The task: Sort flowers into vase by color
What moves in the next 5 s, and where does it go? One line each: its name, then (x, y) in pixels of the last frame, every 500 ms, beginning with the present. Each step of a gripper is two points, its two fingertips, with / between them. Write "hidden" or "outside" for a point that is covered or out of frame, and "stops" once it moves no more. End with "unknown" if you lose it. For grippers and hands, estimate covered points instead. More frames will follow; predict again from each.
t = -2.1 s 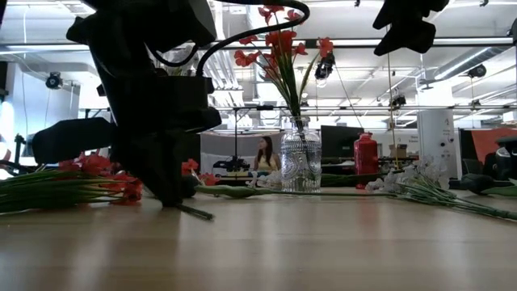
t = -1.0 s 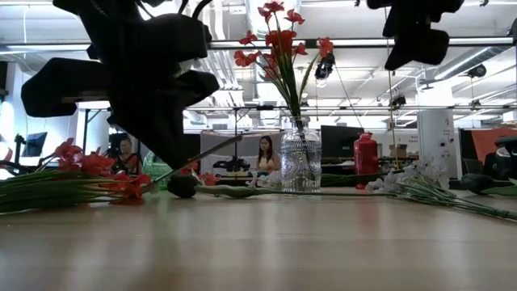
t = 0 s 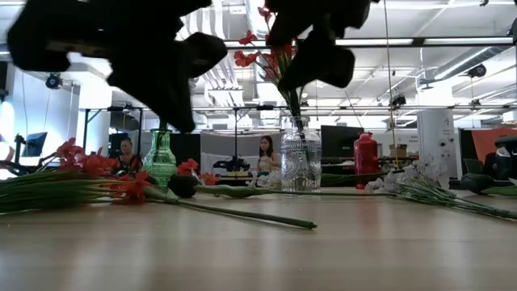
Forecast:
black tulip with green stem: (199, 205) (199, 205) (199, 205) (199, 205) (198, 205) (196, 202) (192, 185) (194, 133) (258, 48) (314, 6) (327, 15)
bunch of red flowers: (58, 185) (58, 185) (58, 185) (58, 185) (58, 185) (55, 185) (42, 184) (36, 184) stops
robot's left gripper: (185, 123)/(185, 123) (153, 62)/(153, 62) outside outside outside outside outside outside outside stops
robot's right gripper: (271, 53)/(280, 90) (227, 132)/(239, 138) (174, 167)/(197, 164) (168, 182)/(192, 176) (157, 194)/(182, 190) (174, 207)/(183, 205) (181, 197)/(181, 197) (183, 126)/(183, 126) (221, 7)/(221, 8) outside outside

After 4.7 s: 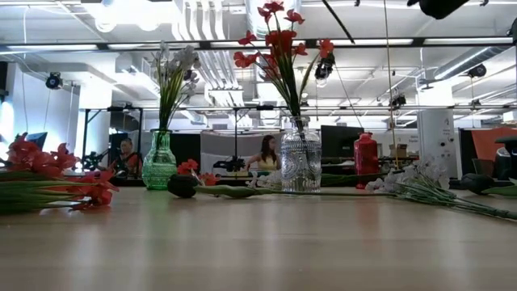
black tulip with green stem: (325, 2) (328, 23) (337, 69) (341, 79) (342, 94) (342, 99) (342, 103) (342, 107) stops
robot's right gripper: outside (317, 4)/(317, 4) (332, 57)/(332, 57) (335, 66)/(335, 66) (333, 83)/(333, 83) (333, 88)/(333, 88) (333, 89)/(334, 89) (330, 88)/(335, 89) (330, 70)/(337, 72) (328, 73)/(337, 76) (330, 76)/(344, 78)

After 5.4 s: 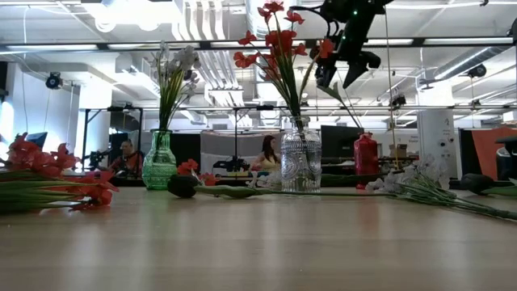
black tulip with green stem: (344, 107) (344, 107) (344, 107) (345, 107) (346, 99) (344, 89) (356, 82) (361, 84) (362, 92) (362, 95) (357, 109)
robot's right gripper: (327, 87)/(344, 88) (330, 98)/(347, 97) (331, 100)/(342, 100) (334, 100)/(339, 100) (336, 94)/(338, 94) (334, 80)/(336, 80) (350, 68)/(352, 68) (354, 75)/(356, 75) (355, 82)/(356, 82) (355, 85)/(358, 85) (352, 86)/(364, 88)

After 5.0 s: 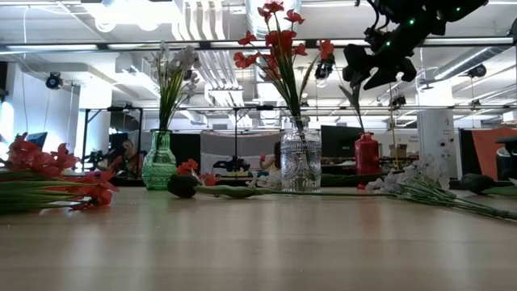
robot's left gripper: outside outside outside outside (93, 35)/(93, 35) (87, 20)/(87, 20) (42, 19)/(44, 11) outside outside outside outside
robot's right gripper: (352, 86)/(364, 88) (359, 76)/(374, 80) (363, 65)/(378, 70) (364, 52)/(378, 59) (363, 43)/(375, 51) (364, 44)/(374, 51) (363, 44)/(374, 51) (363, 47)/(373, 54) stops

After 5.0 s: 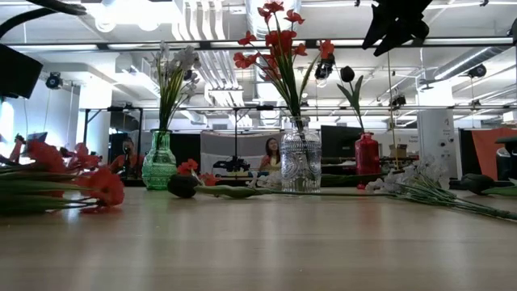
bunch of red flowers: (39, 185) (45, 147) (59, 64) (47, 6) (94, 2) (114, 2) (174, 2) (237, 2) (249, 2) stops
robot's right gripper: (363, 49)/(374, 56) (362, 42)/(370, 50) (355, 28)/(362, 38) outside/(358, 16) outside outside outside outside outside outside outside

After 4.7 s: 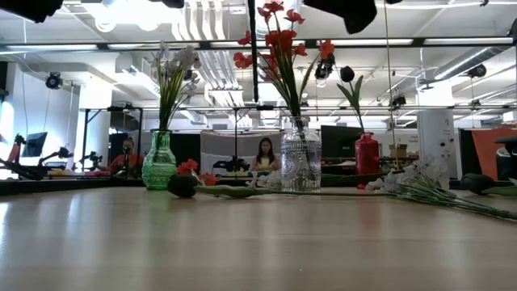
bunch of red flowers: (251, 2) (253, 2) (255, 2) (257, 3) (258, 3) (257, 3) (259, 3) (276, 2) (291, 2) (291, 2) (300, 8)
robot's left gripper: outside outside outside outside outside outside outside outside (241, 8)/outside (214, 19)/(210, 13) (174, 35)/(172, 33)
robot's right gripper: outside outside outside outside outside outside outside (277, 2)/(277, 3) (296, 4)/(296, 4) outside (302, 25)/(302, 25)

